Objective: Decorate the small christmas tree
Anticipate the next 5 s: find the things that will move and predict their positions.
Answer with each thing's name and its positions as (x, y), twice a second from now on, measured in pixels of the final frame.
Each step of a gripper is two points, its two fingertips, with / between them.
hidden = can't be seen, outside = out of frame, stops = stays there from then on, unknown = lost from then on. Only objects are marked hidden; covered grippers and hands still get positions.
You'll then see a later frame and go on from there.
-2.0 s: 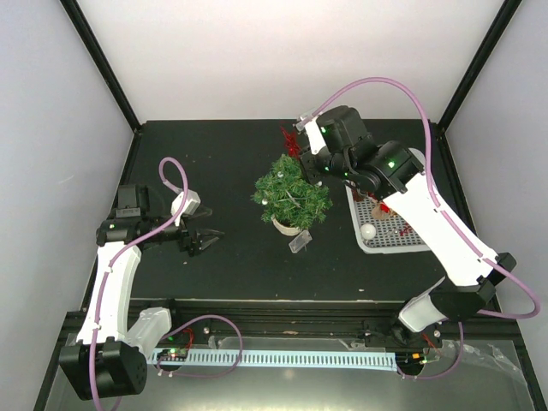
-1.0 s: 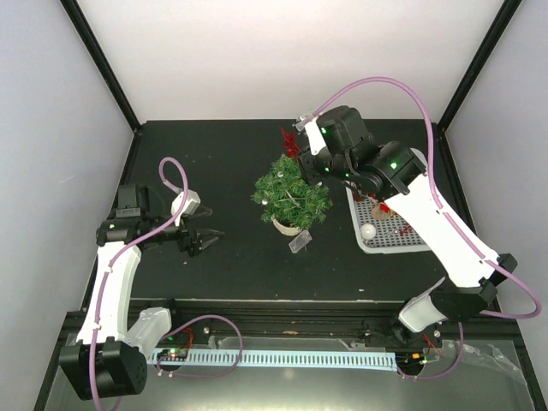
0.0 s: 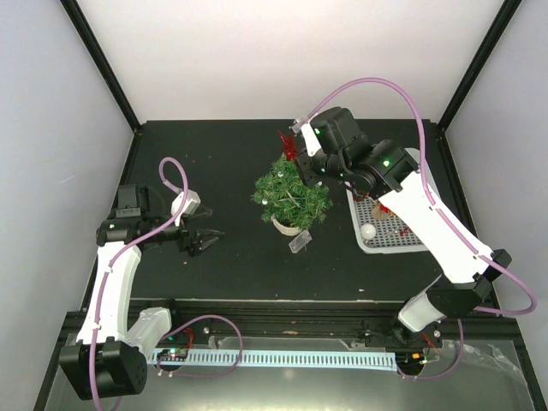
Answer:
right gripper: (292, 161)/(295, 158) (294, 158)/(296, 155) (295, 152)/(297, 149) (293, 157)/(296, 154) (292, 161)/(294, 158) (289, 163)/(292, 160) (290, 164)/(295, 153) (358, 177)/(363, 164) (369, 192)/(375, 181) (371, 193)/(378, 186) (370, 193)/(377, 187)

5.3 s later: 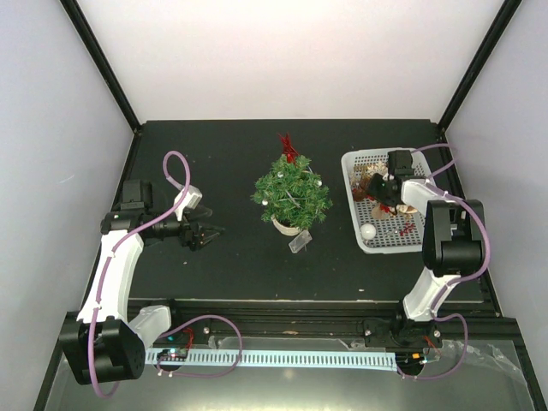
red gift box ornament: (373, 193) (363, 184) (347, 172) (316, 177) (301, 180) (298, 184) (294, 191) (294, 193) (300, 196) stops
right gripper: (369, 193)/(377, 188) (362, 186)/(366, 180) (348, 177)/(350, 168) (318, 181)/(319, 172) (303, 184)/(304, 175) (300, 188)/(300, 179) (295, 195)/(296, 186) (295, 197)/(296, 188) (300, 200)/(301, 191) (302, 201)/(303, 189) (311, 203)/(311, 185)

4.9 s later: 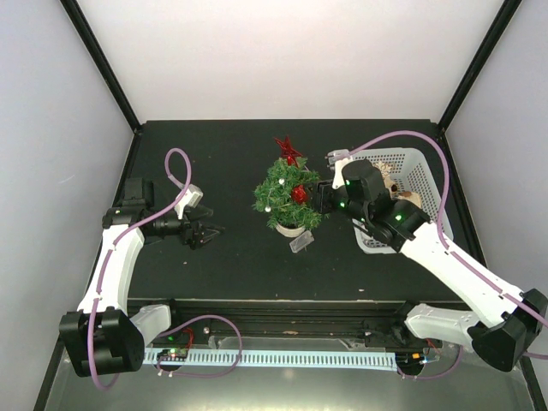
right gripper: (311, 203)/(311, 185) (310, 203)/(310, 186) (309, 204)/(309, 186) (331, 204)/(333, 190) (360, 205)/(365, 194) (377, 205)/(385, 197) (376, 204)/(384, 195) (378, 200)/(385, 190) (376, 205)/(384, 197) (377, 204)/(384, 195) (377, 199)/(384, 190)

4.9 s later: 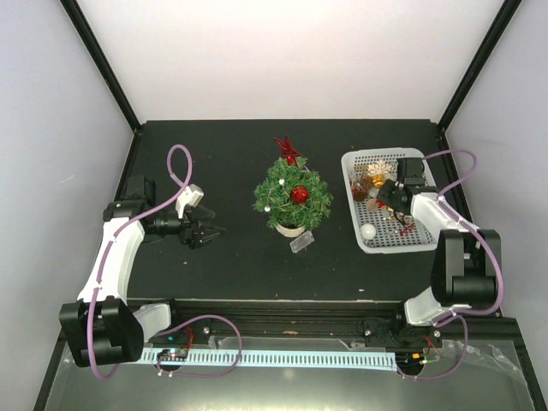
small Santa ornament: (383, 201) (383, 201) (383, 201) (383, 202) (383, 202) hidden (384, 199) (383, 178) (379, 162) (372, 167) (367, 172)
left gripper: (225, 229)/(215, 212) (225, 229)/(215, 212) (225, 229)/(215, 213) (225, 229)/(215, 213) (225, 229)/(215, 213) (225, 229)/(215, 213) (225, 229)/(215, 213) (225, 228)/(214, 211) (231, 229)/(221, 213) (252, 231)/(247, 218) (267, 216)/(263, 205)
right gripper: (378, 199)/(384, 191) (376, 195)/(383, 187) (375, 198)/(383, 191) (376, 198)/(384, 191) (373, 202)/(381, 196) (375, 203)/(382, 198) (377, 199)/(382, 195) (376, 180)/(380, 177) (373, 168)/(376, 164) (368, 172)/(370, 168) (364, 176)/(367, 171)

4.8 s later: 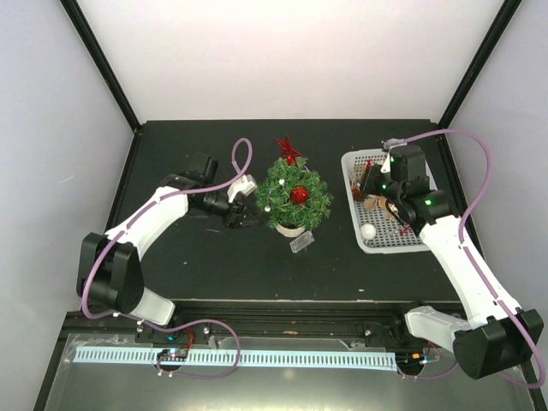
red gift box ornament: (299, 194) (299, 194) (287, 190) (284, 189) (284, 189) (284, 189) (283, 189) (283, 189) (283, 189) (281, 187) (269, 176)
small Santa ornament: (368, 170) (366, 174) (363, 176) (345, 178) (323, 180) (314, 183) (310, 184) (308, 184) (308, 184) (306, 184) (295, 187)
small potted Christmas tree: (292, 197) (294, 196) (291, 193) (290, 192) (290, 192) (290, 192) (290, 192) (289, 192) (289, 192) (290, 191) (285, 187)
clear battery box: (301, 241) (301, 241) (298, 241) (295, 241) (295, 241) (295, 241) (295, 241) (295, 241) (295, 241) (293, 240) (282, 238)
left gripper: (265, 222)/(260, 211) (272, 204)/(268, 194) (270, 186)/(267, 177) (271, 174)/(268, 168) (259, 177)/(256, 173) (245, 198)/(243, 196) (241, 210)/(239, 208) (245, 213)/(243, 211) (259, 207)/(257, 204) (269, 195)/(267, 192) (271, 178)/(268, 175)
right gripper: (365, 175)/(367, 170) (363, 177)/(366, 173) (361, 179)/(364, 175) (345, 181)/(346, 177) (324, 183)/(325, 179) (314, 185)/(315, 181) (310, 187)/(311, 181) (312, 188)/(313, 179) (322, 189)/(322, 175) (328, 187)/(327, 174) (329, 187)/(328, 175)

